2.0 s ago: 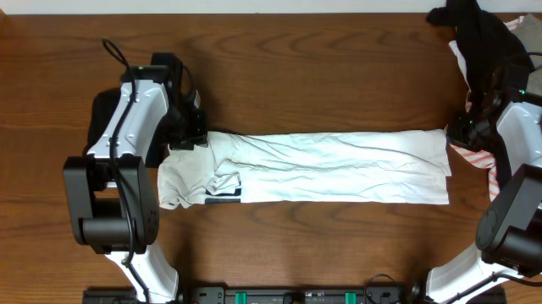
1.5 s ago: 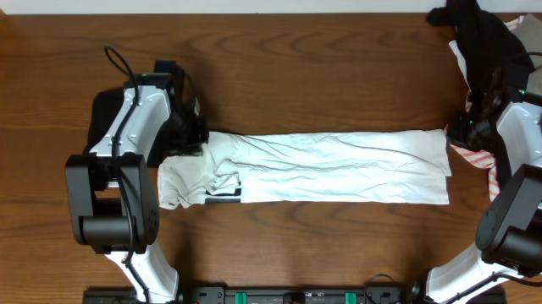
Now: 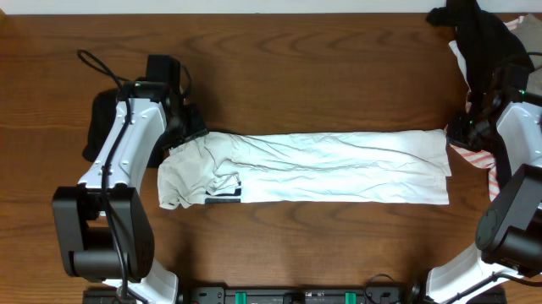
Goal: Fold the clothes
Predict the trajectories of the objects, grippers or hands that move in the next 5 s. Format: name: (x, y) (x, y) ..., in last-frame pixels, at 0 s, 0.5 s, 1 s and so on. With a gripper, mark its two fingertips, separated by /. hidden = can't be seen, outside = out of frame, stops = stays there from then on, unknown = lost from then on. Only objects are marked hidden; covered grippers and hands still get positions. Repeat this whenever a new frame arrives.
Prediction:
white shirt with black print: (305, 168) (305, 168) (306, 171) (304, 175) (302, 177) (302, 177) (302, 177) (319, 177) (325, 177) (330, 177) (330, 177)
robot's left gripper: (186, 138)/(205, 130) (198, 146)/(198, 146) (183, 164)/(184, 164) (174, 201)/(177, 199) (157, 203)/(169, 198) (156, 180)/(159, 178) (172, 161)/(174, 160) (188, 158)/(190, 157) (233, 182)/(244, 183) (235, 201)/(253, 203) (242, 205)/(251, 206)
robot's right gripper: (454, 141)/(458, 142) (454, 141)/(457, 142) (454, 141)/(457, 142) (454, 142)/(457, 143) (451, 141)/(454, 142) (417, 131)/(420, 132) (395, 146)/(397, 146) (423, 153)/(425, 153) (435, 155)/(437, 156) stops

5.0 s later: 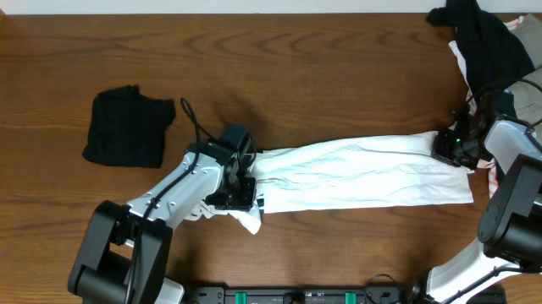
robot's left gripper: (242, 205)/(251, 206) (251, 190)/(251, 190) (252, 158)/(253, 159) (262, 158)/(269, 161) (266, 168)/(273, 171) (258, 151)/(261, 152) (276, 152)/(278, 152) (283, 138)/(285, 138) (256, 138)/(257, 138) (273, 156)/(274, 156) (278, 148)/(279, 148)

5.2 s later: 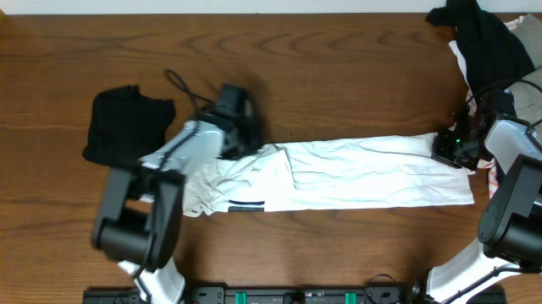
white shirt with black print: (328, 175) (328, 175) (328, 175) (329, 175) (315, 172) (303, 173) (302, 173) (320, 172) (333, 172) (344, 171) (350, 171)
robot's left gripper: (257, 147)/(260, 146) (190, 159)/(211, 149) (186, 179)/(208, 168) (208, 177)/(209, 176) (174, 166)/(175, 165) (165, 166)/(166, 166) (169, 157)/(169, 157) (231, 147)/(232, 147) (280, 142)/(281, 142) (311, 142)/(312, 142) (341, 139)/(357, 141)
robot's right gripper: (435, 157)/(438, 158) (434, 156)/(438, 158) (434, 156)/(438, 158) (434, 156)/(438, 158) (427, 154)/(434, 158) (426, 144)/(438, 151) (441, 140)/(453, 147) (441, 141)/(453, 149) (440, 143)/(453, 151) stops

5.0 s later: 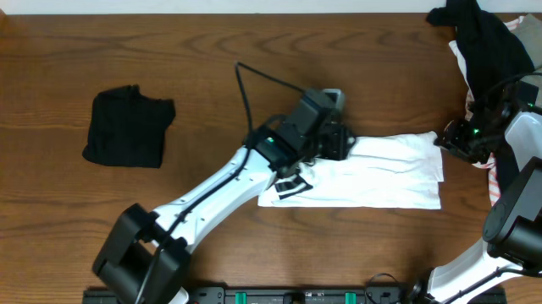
white shirt with black print: (350, 171) (350, 171) (350, 171) (350, 171) (353, 171) (361, 171) (364, 171) (364, 171) (364, 171) (354, 168) (335, 161)
robot's left gripper: (341, 139)/(357, 141) (299, 141)/(314, 142) (258, 144)/(274, 143) (258, 149)/(274, 148) (258, 149)/(274, 148) (263, 150)/(279, 149) (298, 157)/(299, 157) (300, 158)/(301, 158) (298, 160)/(299, 160) (296, 159)/(297, 159) (254, 140)/(255, 140)
robot's right gripper: (437, 142)/(449, 150) (425, 138)/(437, 146) (350, 151)/(363, 152) (316, 167)/(333, 164) (335, 172)/(335, 172) (348, 171)/(355, 170) (348, 171)/(355, 169) (348, 171)/(356, 170) (360, 174)/(373, 172) (385, 168)/(401, 168) (398, 161)/(423, 169)

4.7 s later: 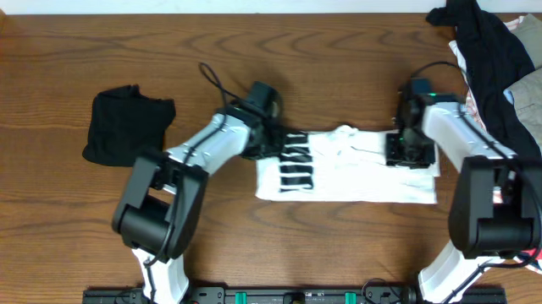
white shirt with black print: (347, 165) (327, 158) (318, 155) (321, 156) (337, 157) (322, 158) (311, 160) (306, 160) stops
robot's left gripper: (279, 150)/(280, 150) (252, 140)/(256, 139) (251, 140)/(255, 140) (249, 142)/(253, 142) (241, 135)/(246, 134) (236, 137)/(241, 137) (235, 141)/(240, 141) (235, 141)/(240, 140) (235, 140)/(240, 140) (242, 119)/(245, 119) (286, 121)/(287, 121)
robot's right gripper: (391, 165)/(409, 167) (392, 160)/(416, 168) (380, 150)/(402, 159) (380, 162)/(380, 162) (415, 144)/(415, 144) (354, 137)/(354, 137) (291, 156)/(291, 156) (279, 165)/(281, 164) (266, 175)/(273, 169) (321, 130)/(322, 130) (314, 145)/(314, 145)

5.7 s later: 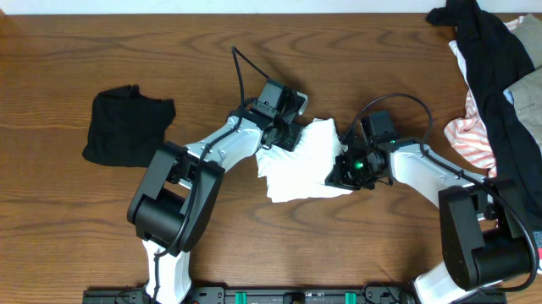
white shirt with black print: (304, 162) (307, 159) (328, 163) (328, 164) (328, 164) (340, 170) (285, 140) (191, 104) (161, 110) (136, 119) (112, 128)
robot's left gripper: (296, 134)/(297, 134) (294, 141)/(294, 142) (302, 164)/(302, 164) (272, 129)/(296, 129) (283, 150)/(308, 150) (320, 177)/(321, 177) (268, 147)/(269, 147) (178, 104)/(180, 104) (143, 119)/(144, 119) (116, 125)/(117, 125) (57, 143)/(93, 126)
robot's right gripper: (328, 183)/(329, 183) (337, 164)/(344, 166) (342, 147)/(353, 148) (345, 147)/(357, 147) (345, 149)/(357, 149) (345, 150)/(358, 151) (350, 149)/(363, 150) (358, 148)/(370, 149) (358, 149)/(371, 150) (358, 153)/(371, 154) (358, 155)/(371, 156)

